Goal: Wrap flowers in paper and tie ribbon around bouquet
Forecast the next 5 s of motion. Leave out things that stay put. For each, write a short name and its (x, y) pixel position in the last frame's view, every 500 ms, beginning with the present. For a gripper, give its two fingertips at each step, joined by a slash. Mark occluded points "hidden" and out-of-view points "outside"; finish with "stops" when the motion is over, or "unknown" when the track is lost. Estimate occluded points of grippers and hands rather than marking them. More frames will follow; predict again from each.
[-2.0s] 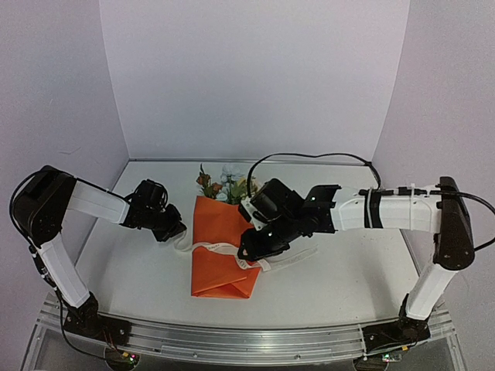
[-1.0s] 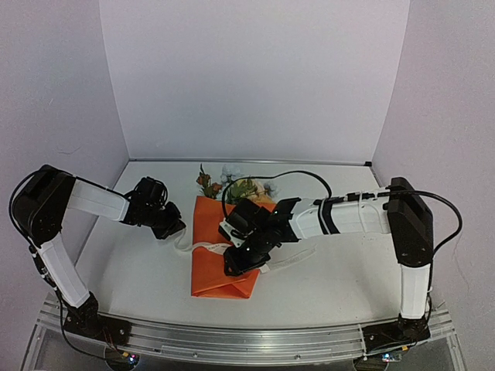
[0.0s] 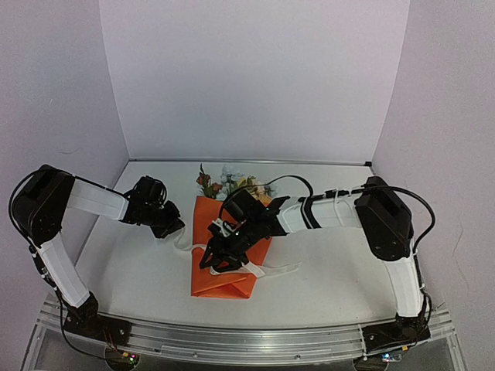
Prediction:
white printed ribbon: (232, 263) (229, 267) (226, 258) (223, 245) (220, 233) (227, 228) (234, 225) (236, 228) (233, 234) stops
left gripper: (186, 224)/(183, 227) (184, 222)/(182, 225) (183, 223)/(180, 226) (181, 225)/(178, 228) (179, 226)/(177, 230) (177, 228)/(175, 232) (174, 230)/(172, 233) (166, 231)/(164, 234) (156, 230)/(154, 233) (159, 226)/(157, 230) (161, 224)/(159, 227)
right gripper: (200, 267)/(217, 271) (198, 278)/(213, 282) (200, 256)/(213, 260) (204, 226)/(213, 231) (208, 195)/(214, 202) (233, 187)/(236, 197) (261, 184)/(263, 197) (283, 190)/(283, 203) (307, 203)/(304, 213) (268, 206)/(274, 218) (243, 214)/(255, 226)

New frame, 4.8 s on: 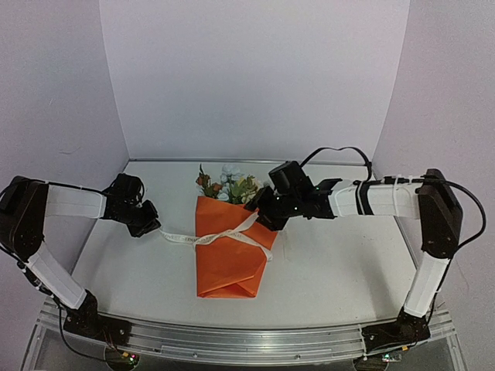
white printed ribbon: (233, 234) (233, 235) (233, 235) (236, 240) (238, 243) stops
right gripper: (244, 207)/(256, 220) (240, 224)/(254, 234) (240, 221)/(246, 227) (257, 230)/(263, 235) (267, 246)/(273, 251) (269, 261)/(274, 265) (271, 255)/(275, 259) (269, 247)/(273, 251) (257, 233)/(264, 237) (251, 234)/(260, 240) (269, 235)/(274, 241)

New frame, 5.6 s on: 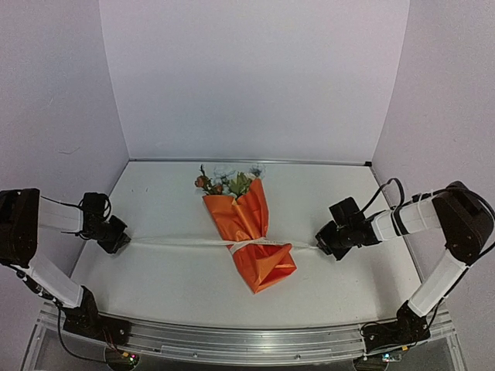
orange-wrapped flower bouquet: (245, 228) (243, 228) (241, 227) (240, 227) (238, 227) (237, 226) (237, 226) (234, 227) (232, 229) stops
white printed ribbon: (239, 244) (239, 245) (239, 245) (239, 246) (237, 246) (236, 247) (236, 247) (233, 248) (229, 250) stops
left gripper: (131, 239)/(128, 242) (123, 236)/(120, 239) (114, 234)/(112, 237) (107, 231)/(104, 234) (115, 211)/(107, 225) (135, 202)/(123, 224) (188, 219)/(177, 243) (192, 222)/(183, 240) (188, 223)/(182, 233) (188, 228)/(184, 235) (194, 236)/(187, 246)
right gripper: (316, 240)/(318, 247) (320, 236)/(323, 242) (325, 232)/(329, 238) (329, 228)/(334, 234) (319, 232)/(332, 240) (305, 236)/(323, 246) (279, 244)/(297, 253) (260, 236)/(275, 247) (241, 227)/(255, 238) (234, 222)/(246, 234) (249, 227)/(260, 239)

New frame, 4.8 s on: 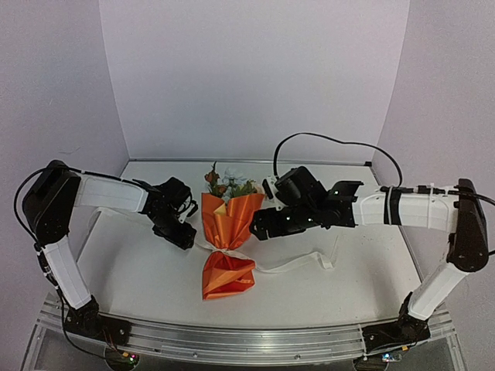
white printed ribbon: (227, 251) (227, 251) (227, 251) (227, 251) (227, 251) (227, 251) (230, 251) (235, 252) stops
left gripper: (194, 239)/(188, 249) (192, 230)/(184, 240) (166, 209)/(140, 228) (165, 216)/(142, 237) (167, 208)/(143, 232) (162, 217)/(147, 230) (170, 216)/(163, 222) (166, 201)/(163, 204) (161, 197)/(159, 201) (165, 200)/(163, 204) (169, 204)/(167, 207)
right gripper: (250, 228)/(261, 240) (247, 226)/(260, 237) (245, 226)/(258, 237) (242, 226)/(257, 237) (241, 225)/(256, 236) (239, 224)/(254, 235) (212, 225)/(227, 237) (180, 224)/(195, 236) (171, 229)/(185, 241) (188, 226)/(198, 237) (205, 224)/(211, 233)

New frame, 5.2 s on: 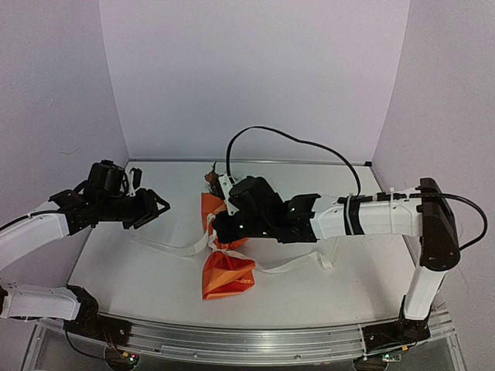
white printed ribbon: (238, 253) (240, 253) (242, 253) (242, 253) (242, 253) (242, 253) (242, 253) (242, 253) (242, 253) (234, 231) (228, 225)
left gripper: (170, 205)/(169, 209) (195, 216)/(193, 220) (221, 229)/(219, 233) (230, 227)/(228, 231) (236, 226)/(234, 230) (234, 226)/(232, 230) (230, 224)/(228, 228) (229, 225)/(227, 228) (231, 225)/(228, 229) (224, 232)/(221, 236) (224, 236)/(222, 240)
right gripper: (212, 223)/(217, 232) (223, 223)/(227, 231) (235, 223)/(238, 230) (235, 223)/(239, 230) (233, 221)/(238, 228) (227, 216)/(240, 225) (255, 233)/(271, 241) (311, 262)/(327, 267) (314, 257)/(326, 261) (255, 186)/(260, 190) (225, 169)/(231, 176)

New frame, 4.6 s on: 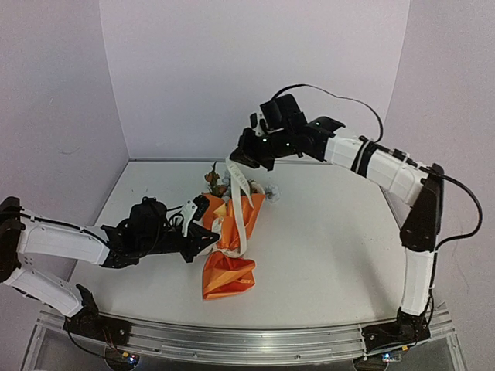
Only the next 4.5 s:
white printed ribbon: (230, 222) (227, 227) (225, 231) (224, 234) (224, 235) (223, 237) (220, 237) (215, 237) (210, 237) (208, 235)
left gripper: (220, 235)/(218, 239) (226, 237)/(224, 240) (231, 238)/(229, 241) (233, 237)/(232, 242) (232, 235)/(234, 241) (231, 233)/(235, 241) (224, 228)/(228, 236) (212, 221)/(213, 228) (199, 215)/(199, 220) (190, 200)/(189, 204)
right gripper: (230, 156)/(233, 161) (224, 174)/(231, 182) (218, 192)/(228, 203) (220, 202)/(236, 213) (226, 213)/(237, 221) (232, 223)/(238, 230) (232, 226)/(236, 231) (227, 222)/(230, 227) (222, 218)/(225, 223) (218, 216)/(222, 221)

